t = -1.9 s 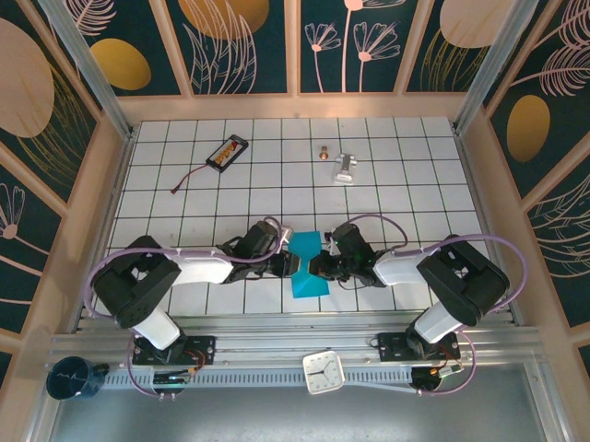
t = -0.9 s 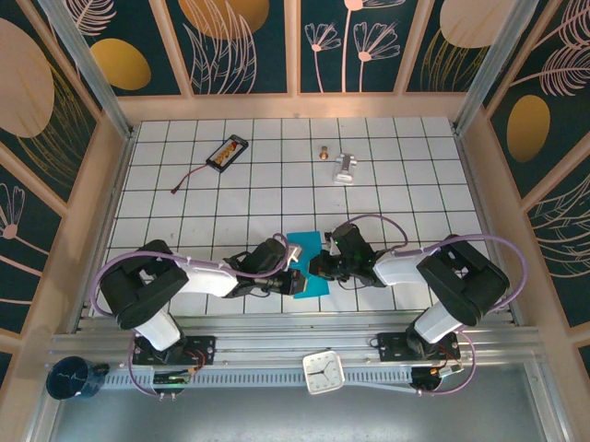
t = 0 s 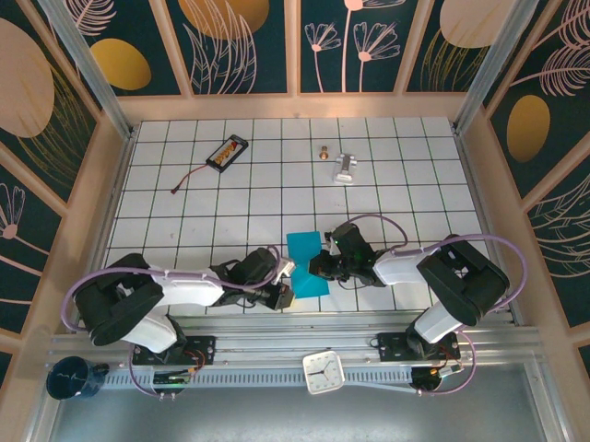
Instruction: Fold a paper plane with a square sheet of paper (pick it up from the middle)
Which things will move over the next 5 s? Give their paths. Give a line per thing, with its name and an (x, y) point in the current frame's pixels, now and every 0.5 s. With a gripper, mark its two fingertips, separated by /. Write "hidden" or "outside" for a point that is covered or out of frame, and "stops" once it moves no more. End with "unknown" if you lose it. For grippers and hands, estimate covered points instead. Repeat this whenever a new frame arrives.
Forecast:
blue folded paper: (308, 265) (308, 265) (309, 265) (308, 264) (306, 263) (306, 263) (306, 263) (309, 260) (311, 257) (313, 253) (327, 234)
robot's left gripper: (292, 300)/(292, 300) (300, 289)/(300, 289) (298, 290)/(298, 290) (298, 290)/(298, 290) (297, 291)/(297, 291) (297, 292)/(297, 292) (297, 292)/(297, 292) (301, 284)/(302, 284) (305, 253)/(305, 253) stops
robot's right gripper: (310, 270)/(310, 270) (310, 270)/(310, 270) (311, 266)/(312, 266) (305, 282)/(305, 282) (304, 281)/(304, 281) (312, 270)/(312, 270) (318, 262)/(318, 262) (333, 240)/(334, 241) (333, 270)/(342, 275) (330, 276)/(338, 282) (325, 273)/(331, 278)

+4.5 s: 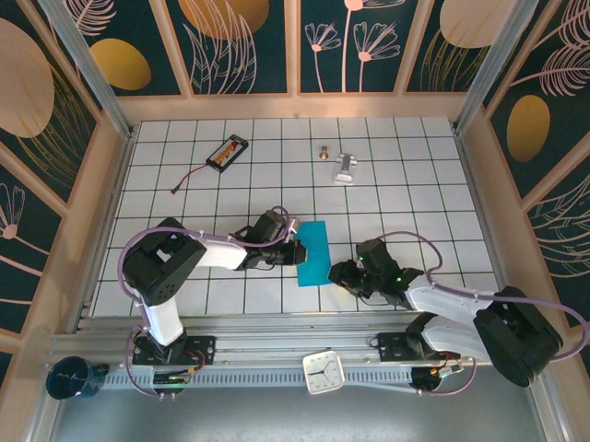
blue folded paper: (313, 253) (327, 234) (340, 215) (353, 195) (321, 235) (306, 253) (303, 254) (304, 254) (307, 252) (309, 246) (311, 243)
robot's left gripper: (305, 256)/(305, 256) (305, 256)/(305, 256) (305, 255)/(312, 255) (280, 204)/(290, 201) (252, 216)/(264, 210) (273, 226)/(281, 219) (295, 226)/(303, 220) (294, 236)/(303, 232) stops
robot's right gripper: (330, 277)/(339, 282) (325, 273)/(331, 278) (330, 270)/(330, 270) (349, 220)/(349, 220) (319, 258)/(319, 258) (299, 274)/(300, 273) (297, 274)/(298, 274) (295, 272)/(298, 270) (297, 270)/(300, 269) (301, 263)/(301, 263) (305, 254)/(305, 254)

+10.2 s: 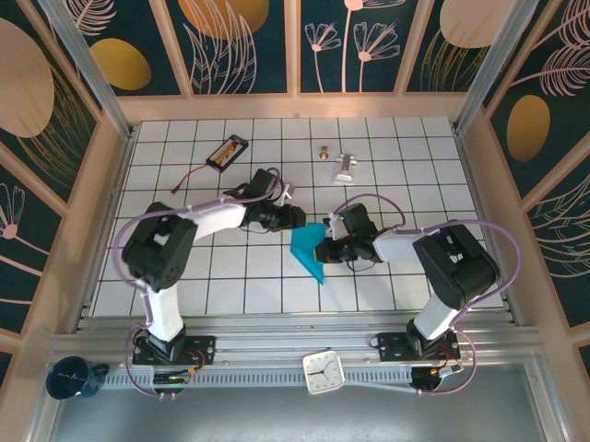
robot's left gripper: (293, 226)/(304, 224) (314, 257)/(314, 257) (323, 265)/(323, 265) (321, 272)/(321, 272) (324, 271)/(324, 271) (321, 275)/(321, 275) (320, 278)/(320, 278) (321, 281)/(321, 281) (323, 287)/(323, 287) (310, 264)/(310, 264) (310, 264)/(310, 264)

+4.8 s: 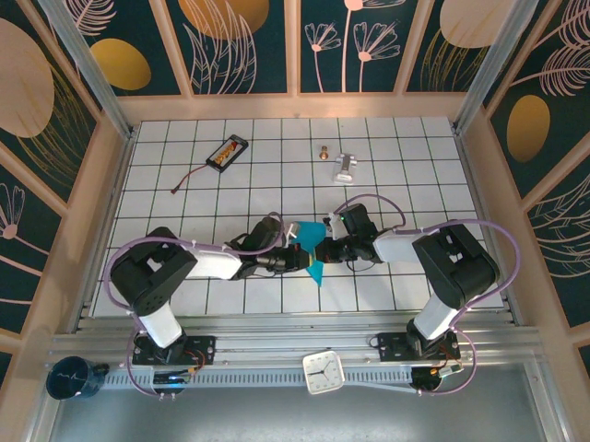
robot's left gripper: (310, 262)/(310, 262) (308, 266)/(308, 266) (307, 256)/(307, 256) (301, 255)/(301, 255) (298, 248)/(298, 248) (296, 247)/(297, 247) (298, 253)/(298, 253) stops

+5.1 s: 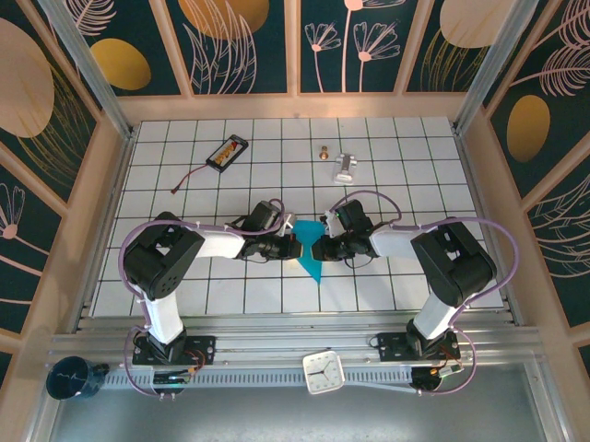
robot's left gripper: (300, 253)/(300, 253) (300, 253)/(300, 253) (300, 253)/(300, 253) (300, 253)/(300, 253) (300, 253)/(300, 253) (300, 253)/(300, 253) (300, 253)/(300, 253) (300, 253)/(300, 253) (300, 253)/(300, 253) (297, 250)/(301, 249) (306, 266)/(306, 266)
robot's right gripper: (313, 255)/(316, 255) (324, 249)/(328, 249) (305, 268)/(306, 268) (307, 270)/(308, 270) (311, 275)/(311, 275) (314, 278)/(314, 278) (318, 286)/(318, 286) (314, 274)/(314, 274) stops

